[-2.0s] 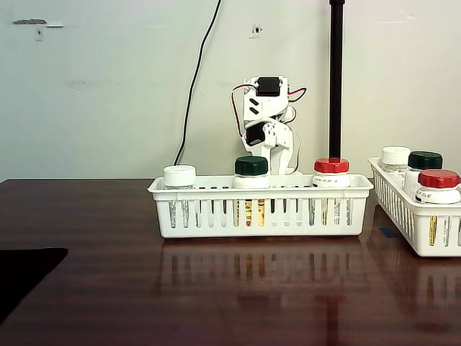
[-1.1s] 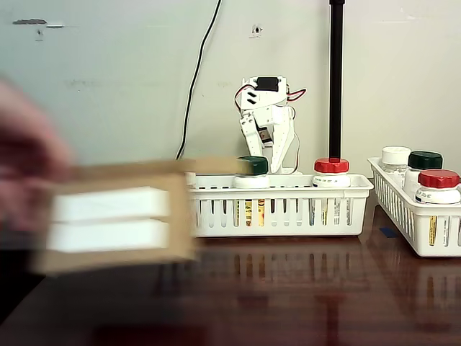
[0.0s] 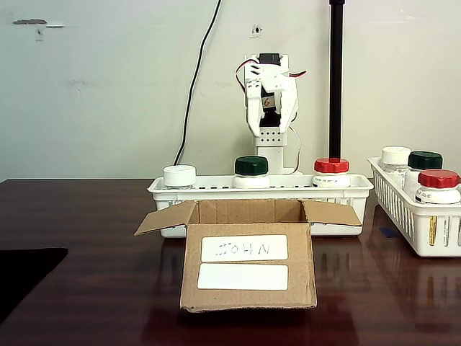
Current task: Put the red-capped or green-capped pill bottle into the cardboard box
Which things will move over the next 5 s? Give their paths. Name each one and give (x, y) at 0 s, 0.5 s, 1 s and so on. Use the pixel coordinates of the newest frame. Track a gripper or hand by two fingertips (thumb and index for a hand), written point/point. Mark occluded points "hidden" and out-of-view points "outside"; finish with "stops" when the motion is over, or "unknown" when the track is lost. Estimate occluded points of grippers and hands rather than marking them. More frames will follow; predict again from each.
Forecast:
white robot gripper: (257, 136)/(282, 133) (244, 101)/(290, 100) (239, 104)/(287, 103) (219, 136)/(264, 131) (230, 156)/(274, 151) (229, 164)/(275, 161) (228, 164)/(273, 158) (218, 169)/(262, 163) (230, 169)/(275, 163) (234, 170)/(278, 164) (235, 179)/(277, 173)
human hand: outside outside outside outside outside (44, 134)/(3, 198) (20, 147)/(0, 198) (14, 146)/(0, 192) outside outside outside

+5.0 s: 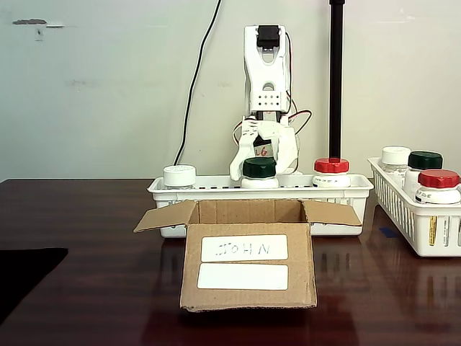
green-capped pill bottle: (259, 195) (261, 193) (249, 194) hidden (257, 159) (259, 134) (270, 121) (281, 144) (285, 173) (276, 209) (279, 229)
red-capped pill bottle: (437, 210) (437, 210) (437, 210) (281, 185) (243, 222) (242, 232) (242, 232) (242, 232) (239, 234) (232, 237) (230, 239)
white robot gripper: (235, 179)/(277, 173) (238, 182)/(274, 177) (223, 185)/(259, 180) (225, 167)/(266, 167) (235, 150)/(272, 150) (236, 120)/(277, 121) (249, 103)/(293, 107) (261, 127)/(307, 131) (261, 145)/(311, 150) (244, 156)/(298, 160) (259, 139)/(302, 142)
human hand: outside (175, 108)/(160, 153) (454, 181)/(460, 176) (284, 147)/(305, 145) (242, 189)/(270, 177) (170, 152)/(194, 150) outside outside outside outside outside

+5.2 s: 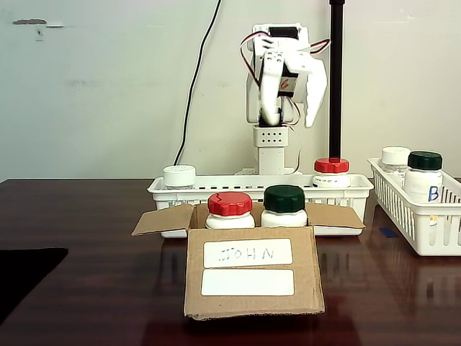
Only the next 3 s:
white robot gripper: (274, 125)/(308, 127) (280, 142)/(304, 143) (286, 159)/(301, 159) (290, 174)/(300, 174) (292, 181)/(307, 182) (304, 184)/(311, 182) (305, 185)/(312, 182)

